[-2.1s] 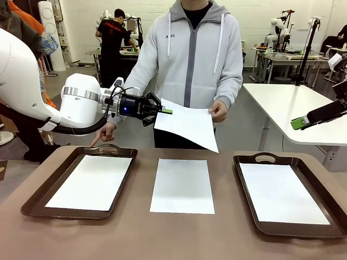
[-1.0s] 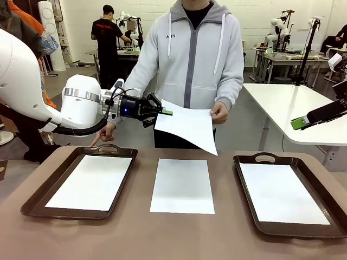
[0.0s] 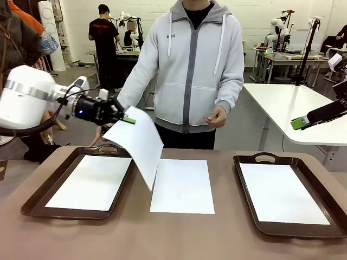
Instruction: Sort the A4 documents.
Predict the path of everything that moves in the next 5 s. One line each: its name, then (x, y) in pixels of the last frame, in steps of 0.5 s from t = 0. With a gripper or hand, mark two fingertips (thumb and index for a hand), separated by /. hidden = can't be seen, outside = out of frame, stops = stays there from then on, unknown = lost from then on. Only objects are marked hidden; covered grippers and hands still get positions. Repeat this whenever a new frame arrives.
white A4 sheet: (138, 142) (112, 160) (104, 177) (99, 178) (96, 180) (95, 180) (94, 181) (92, 181) stops
hand on the left: (106, 139)/(91, 146) (106, 139)/(91, 146) (106, 138)/(92, 145) (106, 138)/(92, 144) (106, 138)/(92, 144) (106, 138)/(92, 144) (106, 138)/(91, 145) (106, 138)/(91, 146) (106, 138)/(90, 146) (117, 135)/(109, 135) (151, 142)/(147, 141)
hand on the right: (209, 118)/(204, 119) (203, 145)/(207, 145) (216, 149)/(220, 149) stops
robot's left gripper: (136, 124)/(136, 124) (111, 142)/(111, 142) (98, 159)/(98, 159) (87, 163)/(87, 163) (87, 165)/(87, 165) (85, 166)/(85, 166) (86, 167)/(82, 170) (88, 162)/(77, 171) (86, 160)/(70, 171) (84, 157)/(67, 169) (85, 157)/(67, 169)

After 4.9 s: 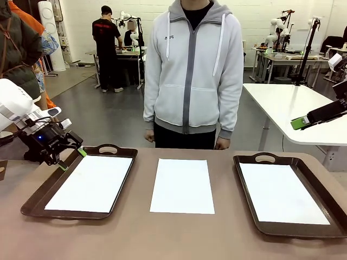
hand on the left: (151, 141)/(147, 140) (151, 144)/(147, 144) (150, 145)/(147, 146) (150, 145)/(146, 146) (150, 145)/(146, 146) (150, 145)/(146, 146) (150, 145)/(146, 146) (150, 145)/(146, 146) (150, 146)/(146, 147) (149, 140)/(144, 142) (157, 157)/(153, 160)
hand on the right: (215, 148)/(219, 149) (214, 148)/(217, 149) (213, 147)/(216, 149) (212, 147)/(216, 148) (212, 147)/(216, 148) (212, 147)/(216, 148) (212, 147)/(216, 148) (212, 147)/(216, 148) (213, 148)/(217, 149) (213, 146)/(216, 149) (209, 157)/(211, 163)
robot's left gripper: (85, 157)/(67, 169) (85, 157)/(67, 169) (85, 157)/(67, 169) (95, 145)/(77, 153) (82, 96)/(70, 101) (54, 82)/(50, 84) (81, 97)/(74, 96) (83, 105)/(78, 102) stops

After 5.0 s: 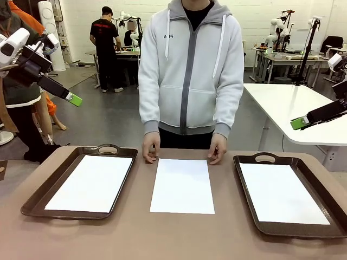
white A4 sheet: (182, 186) (180, 186) (188, 157) (187, 141) (188, 135) (189, 134) (186, 132) (183, 131) (190, 129) stops
hand on the left: (157, 157)/(153, 160) (160, 157)/(157, 160) (163, 141)/(169, 140) (167, 130)/(167, 131) (170, 124)/(165, 127) (170, 122)/(165, 125) (168, 122)/(163, 125) (165, 121)/(160, 125) (119, 135)/(110, 138) (103, 134)/(86, 144) (102, 135)/(85, 145)
hand on the right: (209, 157)/(211, 163) (203, 157)/(204, 162) (202, 139)/(209, 150) (205, 131)/(212, 137) (208, 127)/(215, 130) (208, 126)/(216, 129) (206, 125)/(214, 128) (204, 125)/(212, 127) (210, 123)/(218, 125) (211, 125)/(219, 127) (209, 123)/(217, 125)

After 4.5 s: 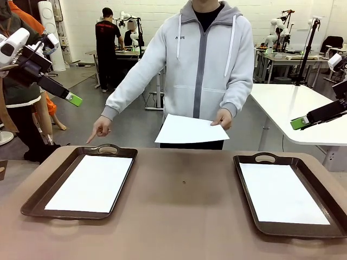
white A4 sheet: (190, 130) (191, 128) (191, 125) (187, 124) (183, 124) (182, 124) (182, 124) (181, 124) (179, 123) stops
hand on the right: (211, 125)/(219, 127) (209, 123)/(217, 125) (207, 121)/(215, 123) (204, 120)/(213, 122) (201, 120)/(210, 122) (200, 120)/(209, 122) (200, 120)/(209, 122) (200, 119)/(208, 121) (199, 118)/(207, 120) stops
robot's left gripper: (81, 104)/(78, 101) (81, 104)/(78, 101) (81, 104)/(78, 101) (93, 114)/(89, 116) (129, 117)/(124, 131) (141, 111)/(138, 131) (152, 107)/(150, 129) (163, 111)/(161, 132) (164, 112)/(163, 130) (165, 118)/(164, 124) (165, 119)/(165, 122)

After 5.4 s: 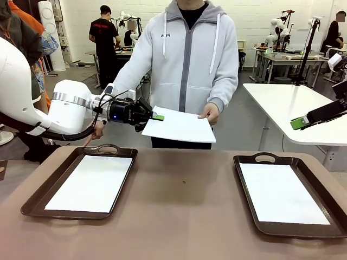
white A4 sheet: (178, 126) (178, 128) (178, 129) (177, 129) (176, 129) (141, 145) (112, 160) (102, 171) (93, 178) stops
hand on the left: (98, 136)/(83, 147) (98, 136)/(83, 147) (99, 136)/(83, 147) (100, 136)/(84, 147) (100, 136)/(84, 147) (101, 136)/(83, 147) (101, 136)/(84, 147) (102, 136)/(85, 146) (102, 136)/(87, 145) (103, 136)/(89, 143) (109, 137)/(97, 142)
hand on the right: (198, 118)/(207, 119) (202, 115)/(207, 120) (203, 114)/(205, 119) (204, 114)/(205, 119) (204, 115)/(205, 120) (205, 116)/(199, 119) (202, 120)/(205, 122) (207, 137)/(211, 137) (211, 147)/(215, 146) stops
robot's left gripper: (165, 121)/(165, 121) (164, 120)/(164, 121) (163, 120)/(163, 120) (163, 120)/(163, 121) (163, 119)/(163, 120) (141, 129)/(141, 129) (110, 142)/(110, 142) (100, 159)/(100, 160) (86, 166)/(85, 166) (82, 168)/(82, 168) (83, 169)/(81, 170)

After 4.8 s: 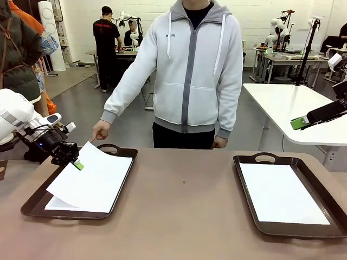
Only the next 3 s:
hand on the left: (103, 136)/(89, 142) (118, 137)/(108, 142) (133, 138)/(126, 142) (147, 139)/(144, 141) (150, 139)/(146, 141) (152, 140)/(148, 142) (153, 141)/(149, 143)
robot's left gripper: (82, 169)/(82, 169) (85, 167)/(79, 171) (85, 164)/(73, 172) (82, 163)/(69, 171) (81, 160)/(66, 169) stops

